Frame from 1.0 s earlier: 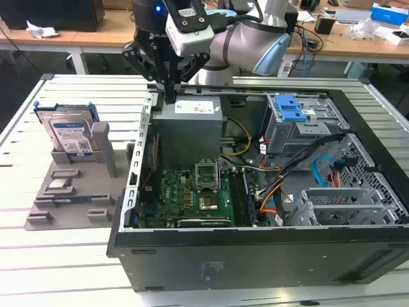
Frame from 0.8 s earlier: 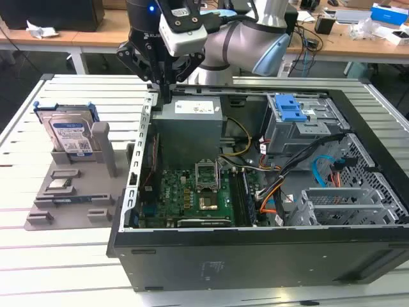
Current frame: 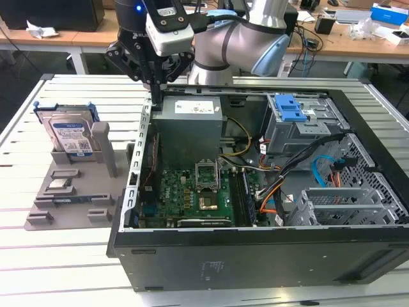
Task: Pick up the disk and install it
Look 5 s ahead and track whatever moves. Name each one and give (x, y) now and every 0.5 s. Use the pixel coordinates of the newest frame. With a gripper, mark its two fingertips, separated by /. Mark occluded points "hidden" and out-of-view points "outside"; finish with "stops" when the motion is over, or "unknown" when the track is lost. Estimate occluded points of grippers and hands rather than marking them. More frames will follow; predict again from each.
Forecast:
gripper: (161, 101)/(161, 101) (154, 101)/(153, 101) (145, 101)/(145, 101) (138, 101)/(137, 101) (132, 101)/(132, 101) (127, 101)/(126, 101) (118, 101)/(118, 101) (111, 101)/(110, 101) (103, 101)/(102, 101) (96, 101)/(96, 101) (90, 101)/(89, 101)

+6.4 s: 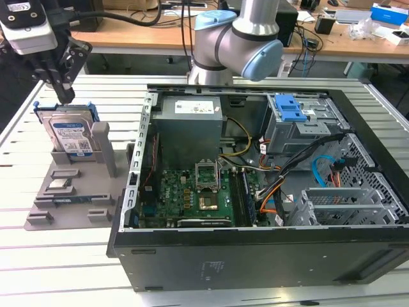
gripper: (71, 101)/(71, 101) (66, 101)/(65, 101) (61, 101)/(61, 101) (55, 101)/(55, 101) (50, 101)/(50, 101) (44, 101)/(44, 101) (39, 101)/(39, 101) (34, 101)/(34, 101) (28, 101)/(28, 101) (27, 100)/(27, 100) (26, 99)/(25, 99)

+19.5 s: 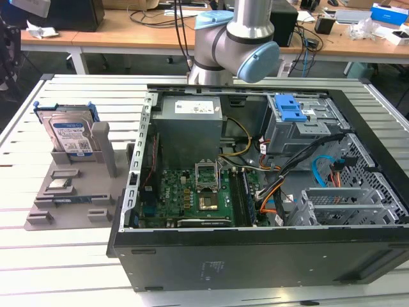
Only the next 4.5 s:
gripper: (17, 100)/(17, 100) (17, 100)/(17, 100) (17, 100)/(17, 100) (20, 95)/(13, 105) (23, 91)/(9, 107) (25, 88)/(12, 104) (28, 84)/(15, 99) (31, 79)/(19, 94) (34, 74)/(23, 88) (36, 72)/(24, 86)

